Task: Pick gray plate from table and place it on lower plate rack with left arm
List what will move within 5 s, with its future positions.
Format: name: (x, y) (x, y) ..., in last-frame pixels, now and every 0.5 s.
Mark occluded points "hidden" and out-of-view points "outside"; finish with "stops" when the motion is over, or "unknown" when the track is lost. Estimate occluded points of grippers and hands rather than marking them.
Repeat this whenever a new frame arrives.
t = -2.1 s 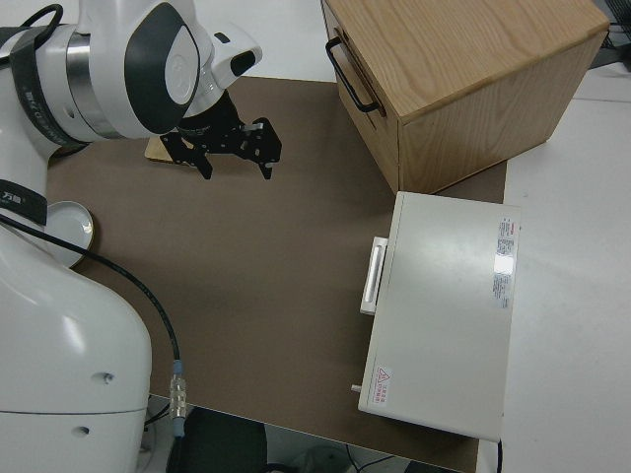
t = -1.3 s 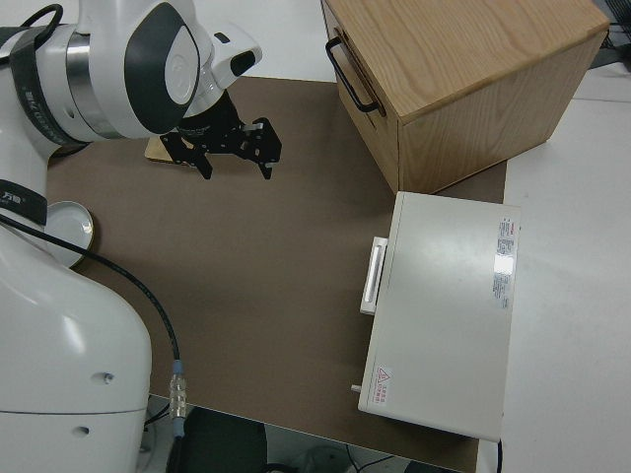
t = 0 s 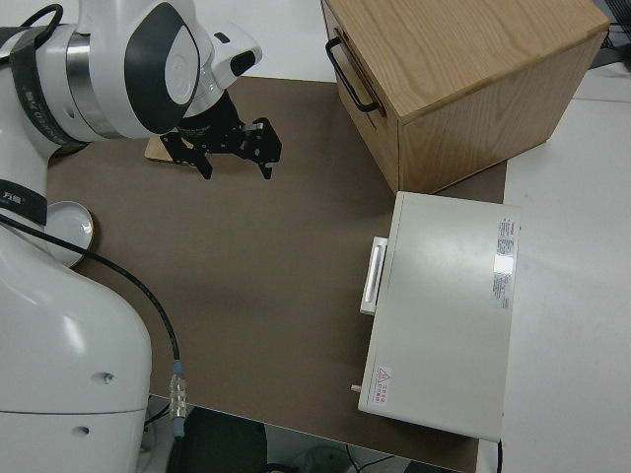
gray plate: (61, 236) (61, 237) (62, 238) (61, 239) (51, 229) (42, 220) (36, 214) hidden hidden hidden hidden

